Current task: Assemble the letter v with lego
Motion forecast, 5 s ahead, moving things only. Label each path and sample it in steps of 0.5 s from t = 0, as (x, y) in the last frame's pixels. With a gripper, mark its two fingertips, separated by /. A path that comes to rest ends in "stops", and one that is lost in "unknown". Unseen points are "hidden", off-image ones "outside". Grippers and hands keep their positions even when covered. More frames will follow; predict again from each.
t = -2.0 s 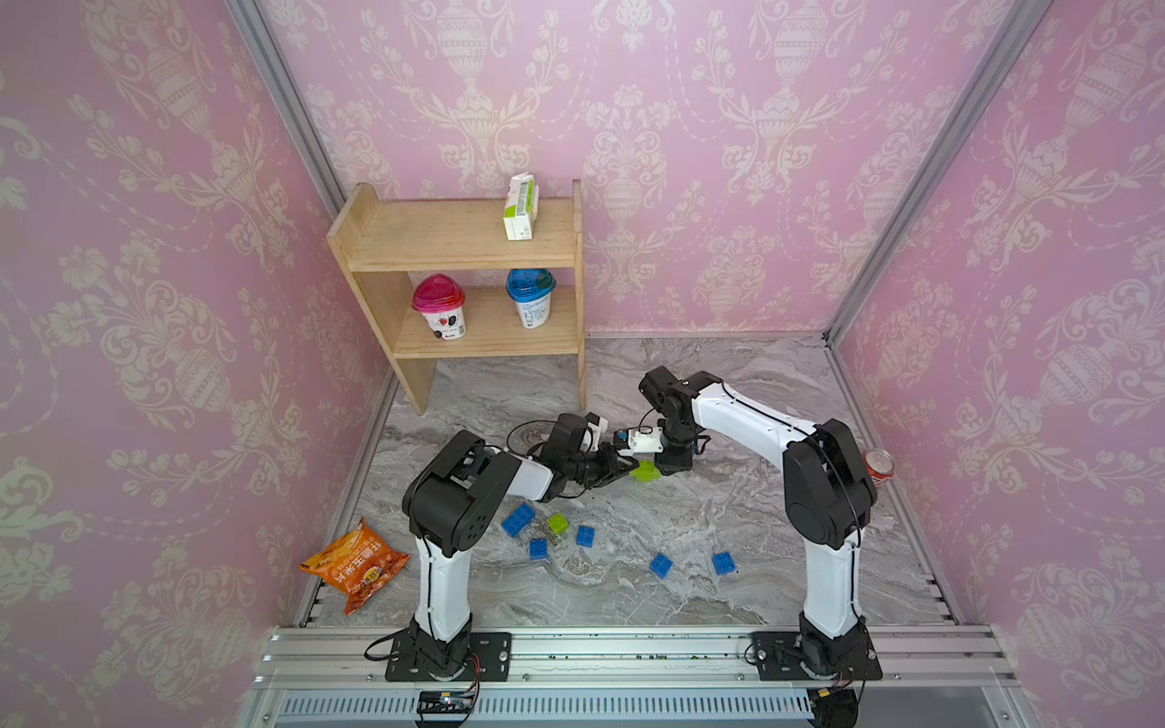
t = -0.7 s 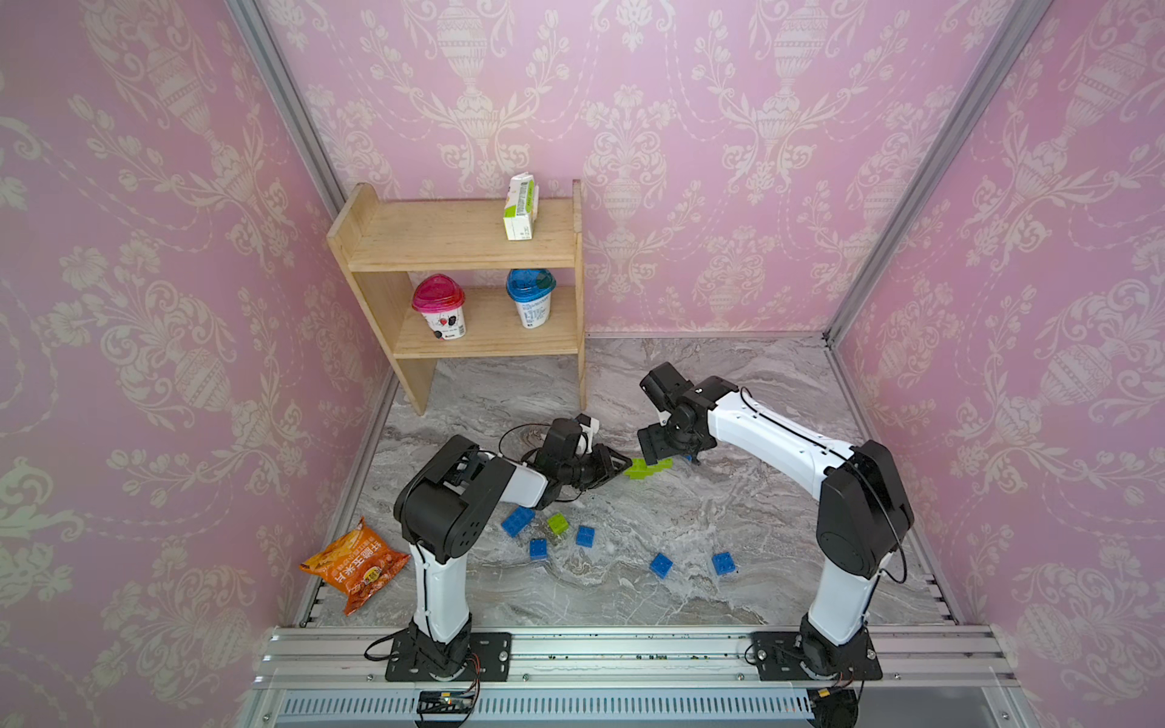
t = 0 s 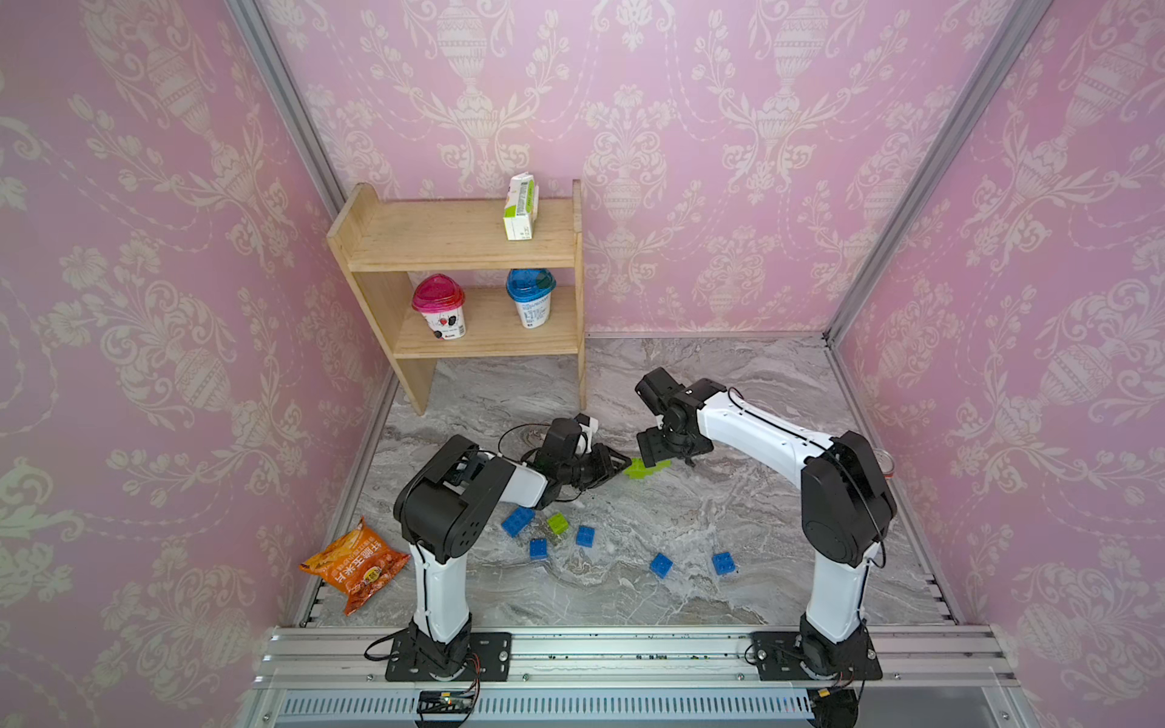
stepped green lego assembly: (648, 466) (647, 464) (642, 462) (637, 460) (633, 459) (628, 457) (624, 455) (618, 452) stops
robot's left gripper: (623, 467)/(629, 462) (622, 466)/(629, 462) (614, 465)/(620, 460) (612, 465)/(619, 460) (611, 464)/(617, 460) (606, 461)/(612, 456) (601, 459)/(608, 454) (596, 457)/(602, 452) stops
robot's right gripper: (650, 458)/(690, 448) (660, 441)/(701, 433) (703, 414)/(729, 408) (706, 412)/(726, 407) (708, 415)/(720, 412) (693, 462)/(707, 459) (666, 501)/(682, 500) (625, 510)/(652, 503) (554, 529)/(580, 512) (549, 526)/(566, 515) (552, 528)/(565, 520)

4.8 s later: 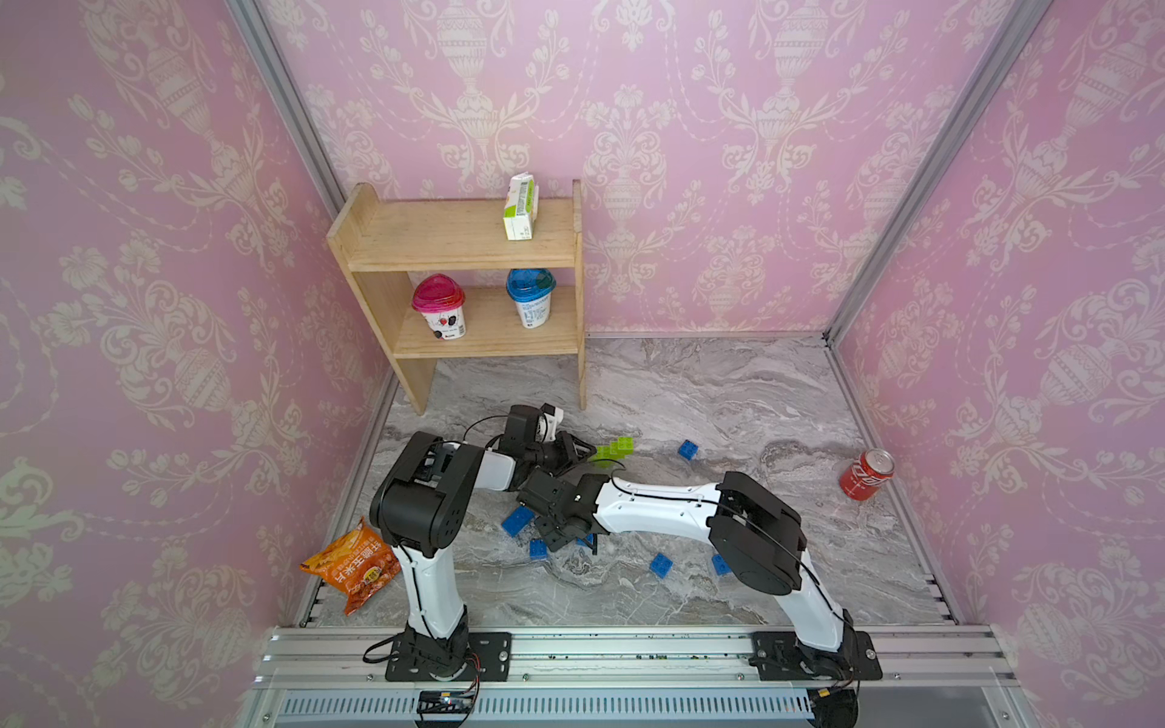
stepped green lego assembly: (612, 450) (615, 450) (630, 457) stops
robot's left gripper: (589, 456)/(594, 451) (592, 457)/(597, 452) (609, 461)/(615, 457) stops
robot's right gripper: (549, 530)/(567, 519) (591, 509)/(605, 502) (656, 500)/(671, 497) (659, 496)/(674, 494) (660, 498)/(675, 496) (661, 499)/(675, 498) (662, 503)/(677, 501) (661, 501)/(675, 498) (687, 477)/(702, 477) (715, 509)/(732, 510) (714, 507)/(733, 508)

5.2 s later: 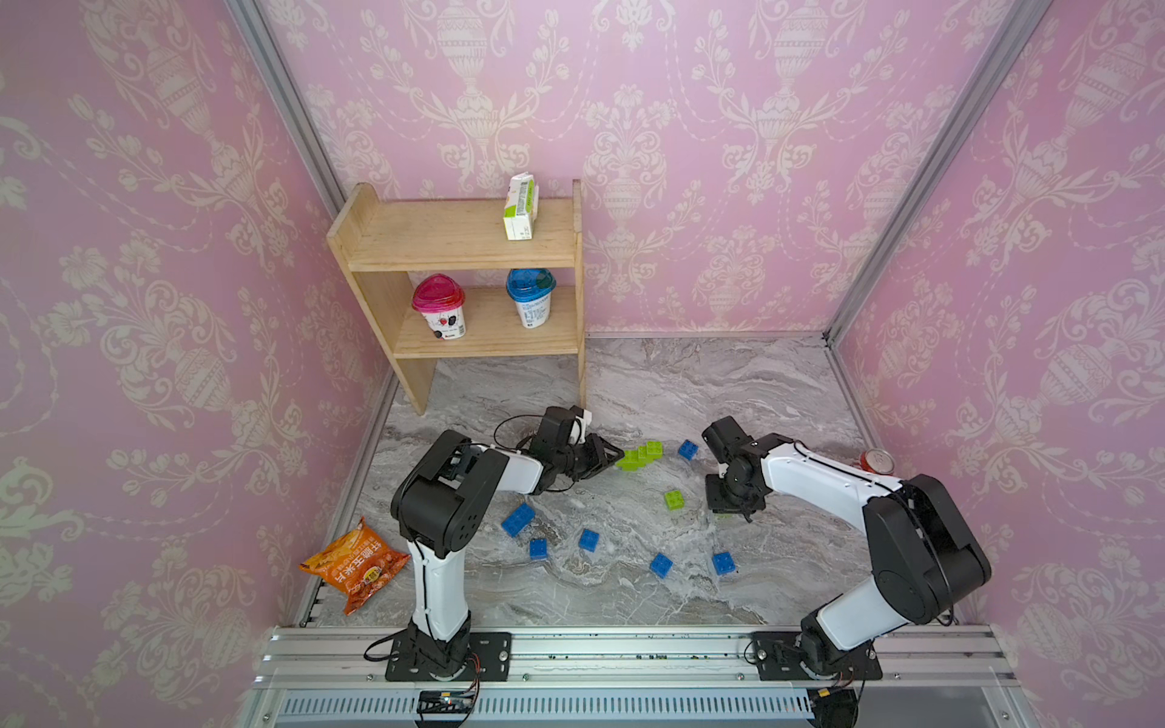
small green lego brick: (673, 499) hidden hidden hidden hidden hidden hidden hidden (632, 495) stops
small green lego brick: (675, 500) hidden hidden hidden hidden hidden hidden hidden (635, 499) stops
robot's right gripper: (715, 507)/(731, 507) (679, 494)/(694, 492) (663, 499)/(678, 495) (661, 497)/(675, 494) (661, 498)/(675, 494) (657, 498)/(671, 495) (622, 492)/(636, 491) (616, 494)/(643, 493) (651, 450)/(686, 454) (650, 449)/(678, 459) (644, 453)/(663, 462)

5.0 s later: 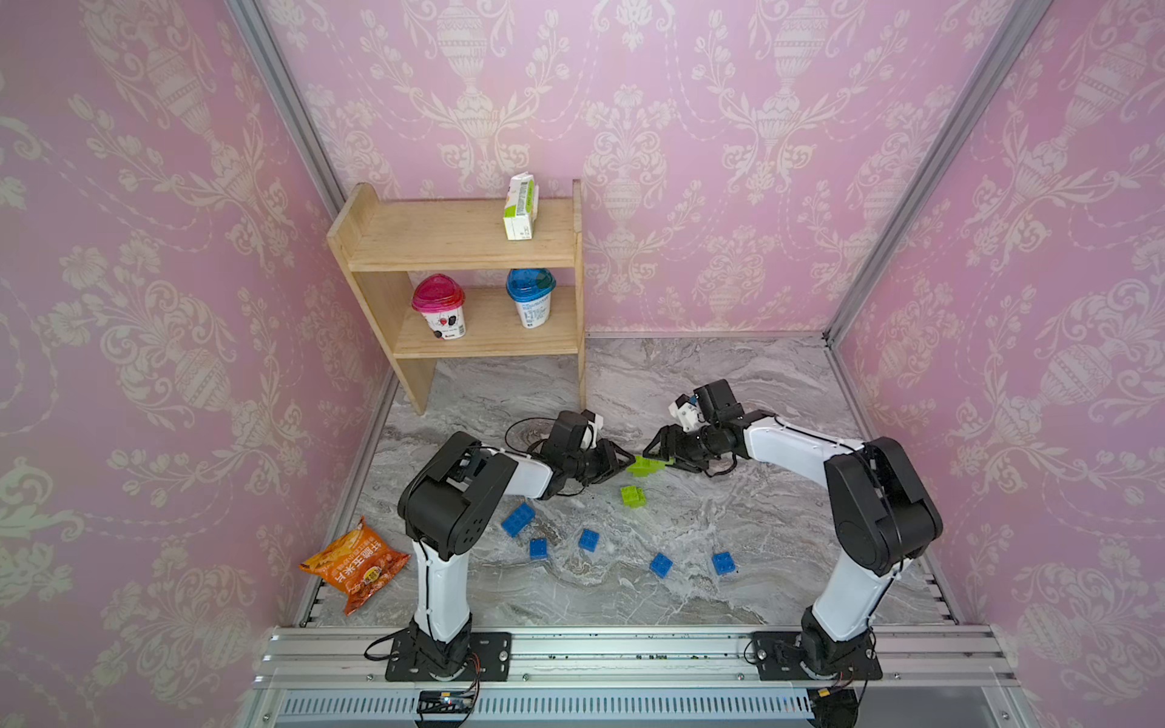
robot's left gripper: (626, 466)/(634, 460) (626, 466)/(634, 460) (622, 468)/(633, 460) (615, 466)/(633, 459) (620, 489)/(637, 487) (614, 496)/(641, 500) (618, 502)/(644, 513) (625, 503)/(646, 514) (628, 502)/(644, 512) (629, 499)/(641, 507) (612, 460)/(623, 470)

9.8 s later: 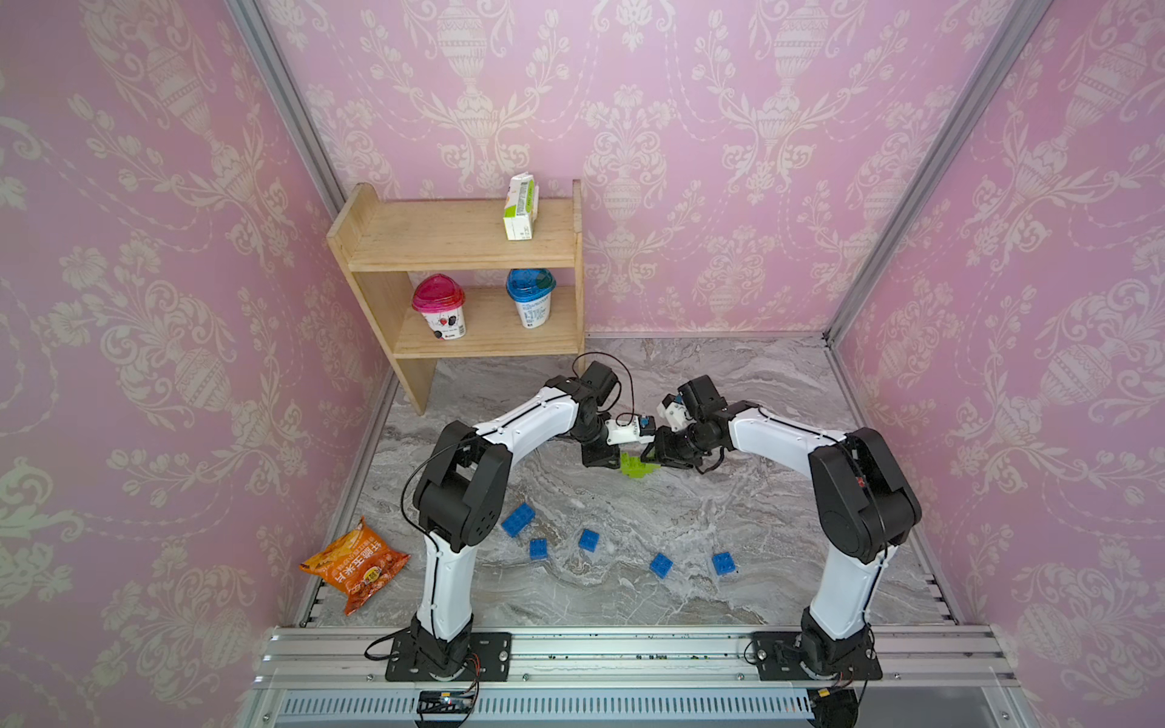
robot's left gripper: (614, 454)/(616, 467) (615, 454)/(616, 467) (616, 454)/(617, 467) (615, 447)/(618, 476) (619, 412)/(631, 453) (566, 382)/(604, 404) (508, 398)/(551, 399) stops
robot's right gripper: (642, 459)/(656, 462) (642, 458)/(656, 462) (641, 458)/(657, 462) (642, 457)/(659, 462) (643, 455)/(668, 460) (657, 440)/(685, 420) (645, 466)/(645, 435) (641, 474)/(640, 446) (638, 472)/(637, 452) (638, 470)/(637, 456) (636, 477)/(635, 465)

